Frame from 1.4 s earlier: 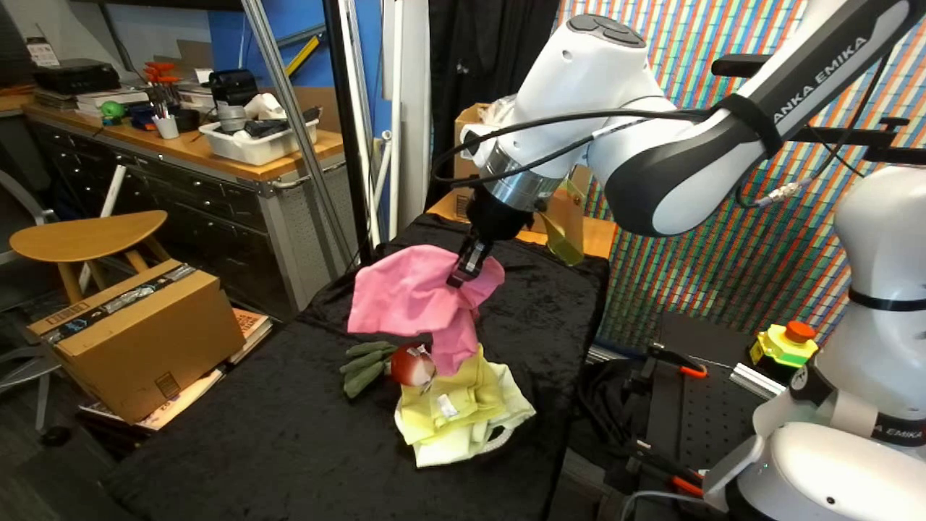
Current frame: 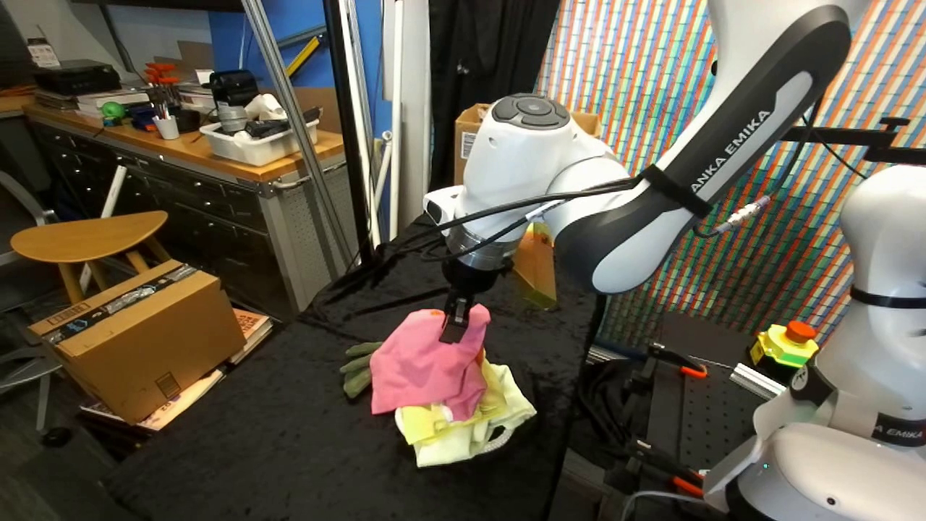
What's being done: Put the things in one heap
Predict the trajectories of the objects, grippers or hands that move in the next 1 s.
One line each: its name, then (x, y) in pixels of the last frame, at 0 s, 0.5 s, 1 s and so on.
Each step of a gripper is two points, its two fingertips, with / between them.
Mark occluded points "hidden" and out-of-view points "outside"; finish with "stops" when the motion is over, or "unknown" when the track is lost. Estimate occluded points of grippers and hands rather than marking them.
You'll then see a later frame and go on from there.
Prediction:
gripper: (449, 307)/(444, 339) (505, 295)/(502, 341) (569, 262)/(569, 303)

